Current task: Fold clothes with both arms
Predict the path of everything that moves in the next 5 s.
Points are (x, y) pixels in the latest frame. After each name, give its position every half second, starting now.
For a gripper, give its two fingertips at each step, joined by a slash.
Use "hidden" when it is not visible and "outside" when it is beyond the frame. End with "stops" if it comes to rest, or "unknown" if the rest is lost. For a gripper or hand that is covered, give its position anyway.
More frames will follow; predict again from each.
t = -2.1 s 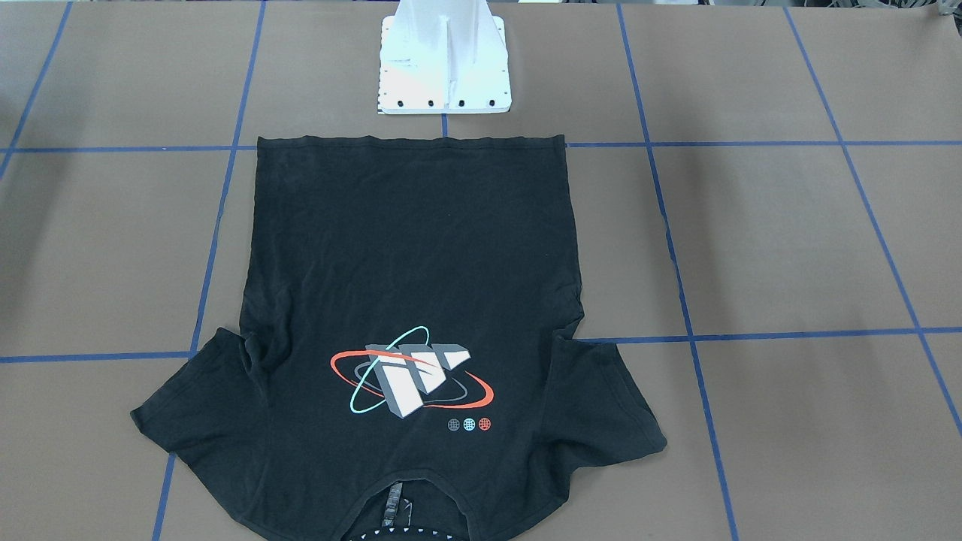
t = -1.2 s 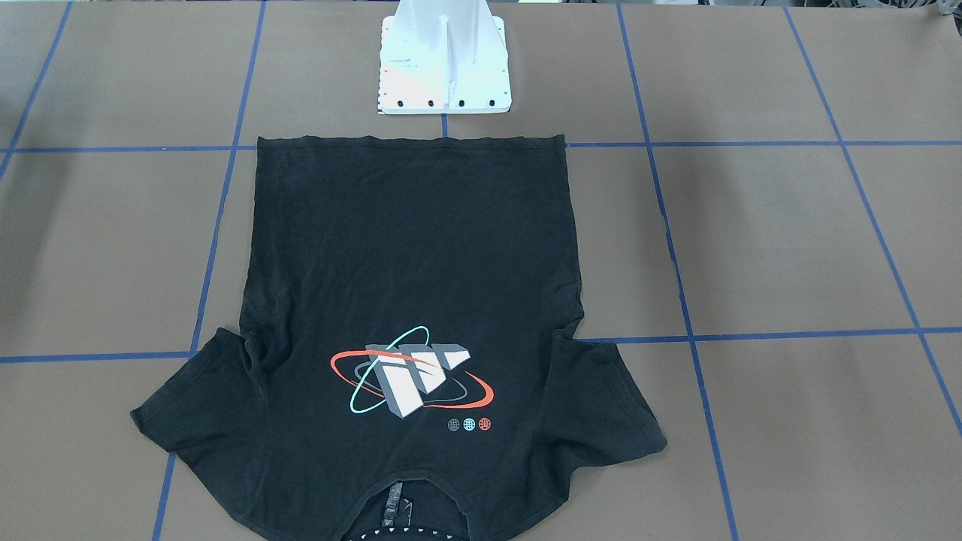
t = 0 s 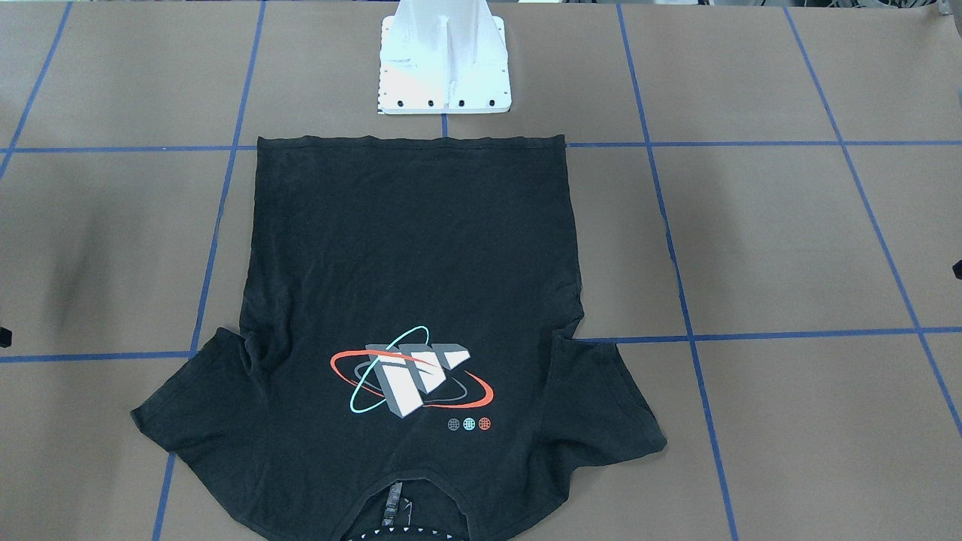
robot's left gripper: outside/(959, 275) (960, 341)/(896, 318) (880, 375)/(822, 358) (853, 378)/(796, 362) stops
robot's right gripper: (6, 338)/outside (62, 388)/outside (128, 396)/(62, 419) (157, 404)/(98, 423) (159, 409)/(117, 422) (151, 414)/(135, 419) (153, 416)/(153, 416) (191, 404)/(191, 405) (289, 396)/(289, 396) (360, 406)/(360, 406) (365, 407)/(356, 409)

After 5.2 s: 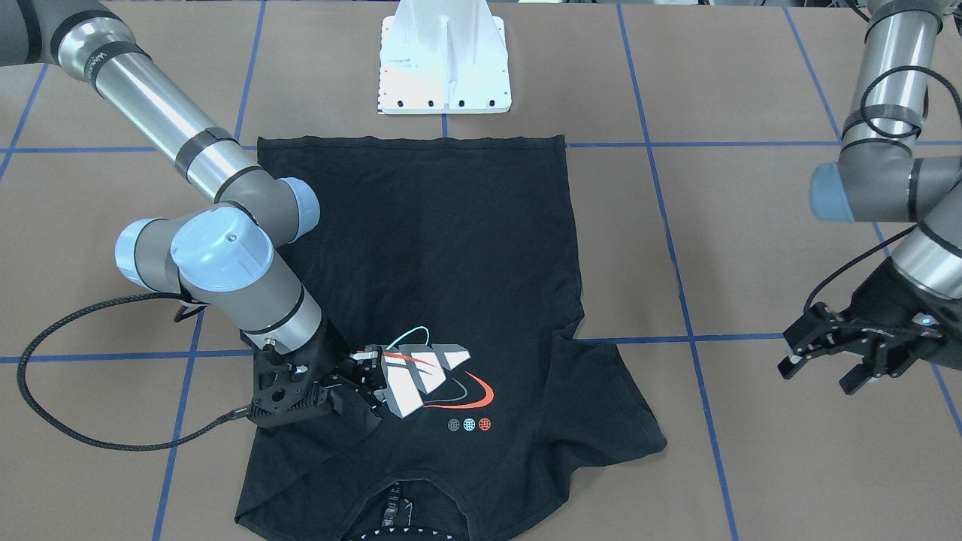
robot's left gripper: (845, 388)/(786, 373) (783, 421)/(727, 409) (700, 436)/(650, 428) (687, 454)/(648, 451) (683, 455)/(653, 453) (673, 451)/(647, 449) (668, 449)/(645, 447) (665, 449)/(648, 447) (663, 449)/(648, 448) (655, 449)/(655, 449) (633, 439)/(633, 439)
robot's right gripper: (376, 402)/(345, 409) (364, 380)/(306, 390) (360, 376)/(303, 385) (359, 378)/(302, 385) (359, 379)/(302, 385) (357, 379)/(300, 386) (354, 381)/(297, 387) stops

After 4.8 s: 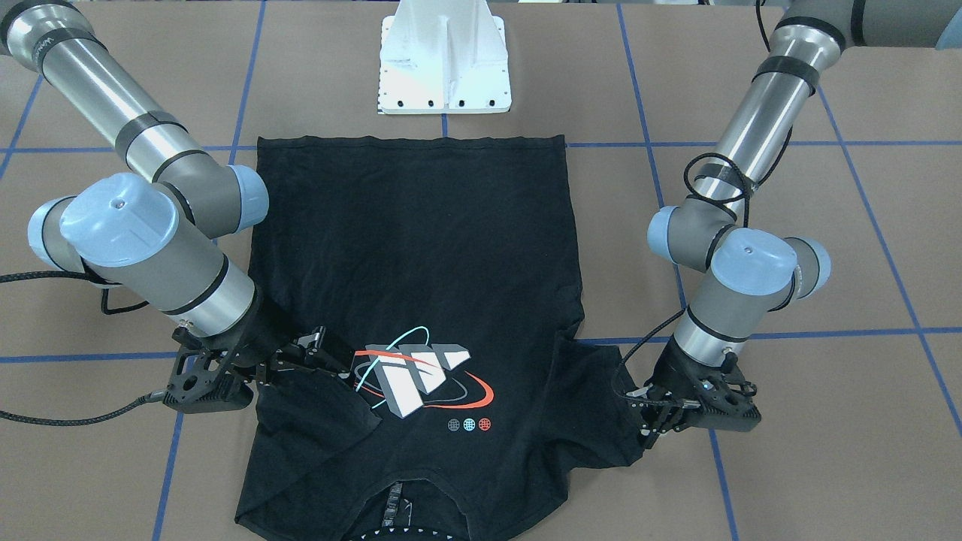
robot's left gripper: (647, 448)/(646, 448) (604, 422)/(604, 422) (508, 403)/(508, 403) (466, 419)/(466, 419) (459, 423)/(459, 423) (461, 415)/(439, 418) (500, 382)/(458, 381) (556, 320)/(512, 320) (597, 253)/(549, 254) (600, 220)/(553, 218) (573, 198)/(527, 194)
robot's right gripper: (350, 384)/(293, 389) (349, 383)/(292, 389) (346, 385)/(289, 390) (340, 389)/(283, 394) (334, 390)/(277, 394) (334, 388)/(277, 393) (346, 370)/(289, 377) (319, 339)/(266, 346) (263, 319)/(214, 324) (243, 273)/(198, 276) (258, 199)/(217, 203)

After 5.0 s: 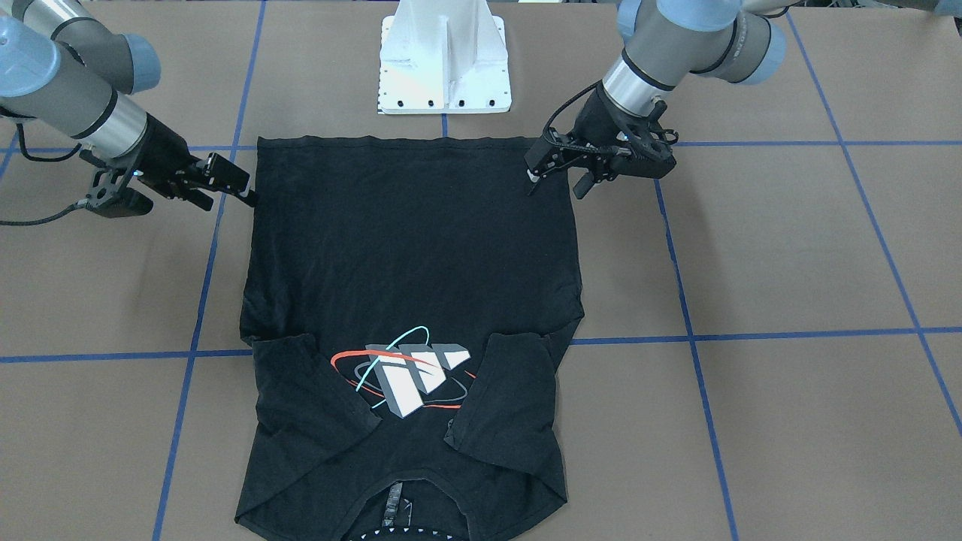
robot's left gripper: (574, 199)/(528, 196) (565, 189)/(520, 184) (561, 187)/(516, 182) (561, 188)/(516, 182) (561, 188)/(516, 183) (561, 188)/(515, 182) (561, 188)/(516, 183) (561, 189)/(516, 183) (561, 190)/(516, 185) (565, 189)/(520, 184) (565, 170)/(523, 167)
robot's right gripper: (255, 205)/(213, 209) (296, 154)/(255, 158) (289, 142)/(248, 143) (290, 142)/(251, 143) (287, 143)/(253, 144) (285, 144)/(253, 144) (282, 145)/(254, 146) (281, 146)/(261, 146) (274, 145)/(273, 145) (284, 135)/(283, 135) (290, 135)/(289, 135)

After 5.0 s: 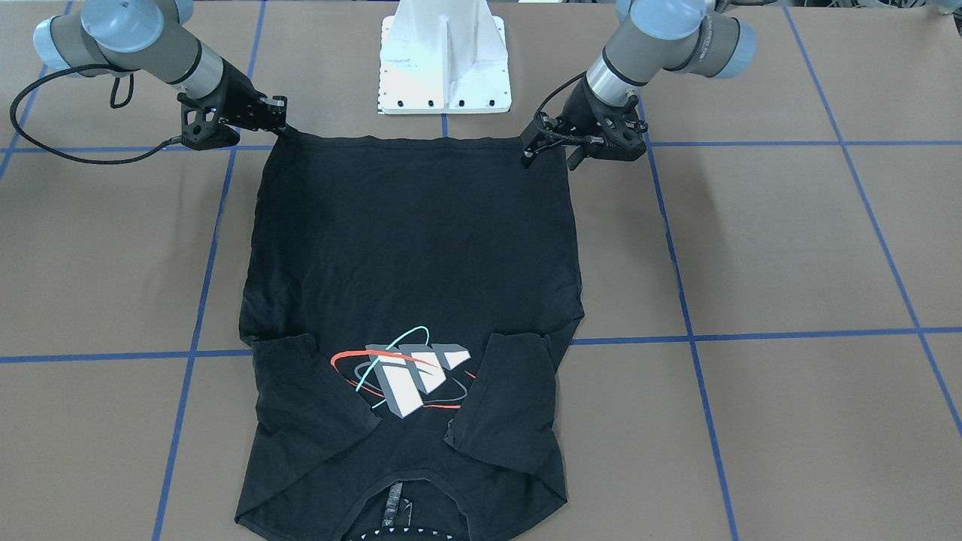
black printed T-shirt: (407, 341) (407, 341) (407, 341) (407, 341) (407, 341) (407, 340) (407, 340) (407, 340) (407, 340) (407, 326) (407, 308)
robot's left gripper: (564, 172)/(522, 169) (561, 143)/(521, 144) (565, 133)/(526, 135) (566, 135)/(527, 138) (566, 137)/(527, 140) (562, 139)/(529, 142) (555, 141)/(533, 143) (554, 141)/(534, 143) (553, 143)/(536, 144) (545, 144)/(544, 145) (533, 108)/(532, 108)
robot's right gripper: (289, 135)/(288, 135) (294, 133)/(292, 133) (297, 130)/(296, 130) (297, 128)/(296, 128) (297, 127)/(296, 127) (293, 126)/(292, 126) (290, 126)/(289, 126) (290, 126)/(289, 126) (289, 127)/(288, 127) (286, 129)/(285, 130) (274, 117)/(273, 117)

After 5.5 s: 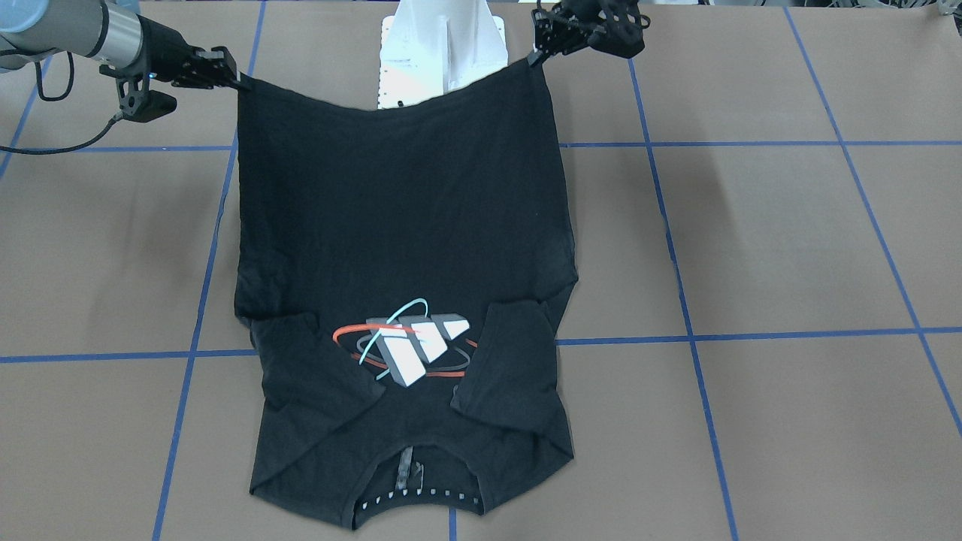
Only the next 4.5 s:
black printed T-shirt: (407, 290) (403, 249) (403, 265) (403, 286) (403, 307) (401, 322) (399, 336) (401, 342) (405, 343) (409, 344)
robot's left gripper: (530, 54)/(529, 53) (539, 47)/(538, 47) (531, 50)/(530, 49) (543, 97)/(541, 96) (573, 171)/(571, 170) (589, 221)/(588, 221) (594, 276)/(593, 276) (598, 329)/(597, 329) (592, 348)/(590, 348) (613, 377)/(612, 377)
robot's right gripper: (242, 71)/(241, 71) (234, 46)/(233, 46) (249, 103)/(248, 104) (232, 167)/(232, 167) (184, 215)/(183, 216) (165, 265)/(164, 265) (169, 328)/(168, 328) (201, 371)/(200, 371) (215, 389)/(214, 389) (200, 407)/(199, 407)

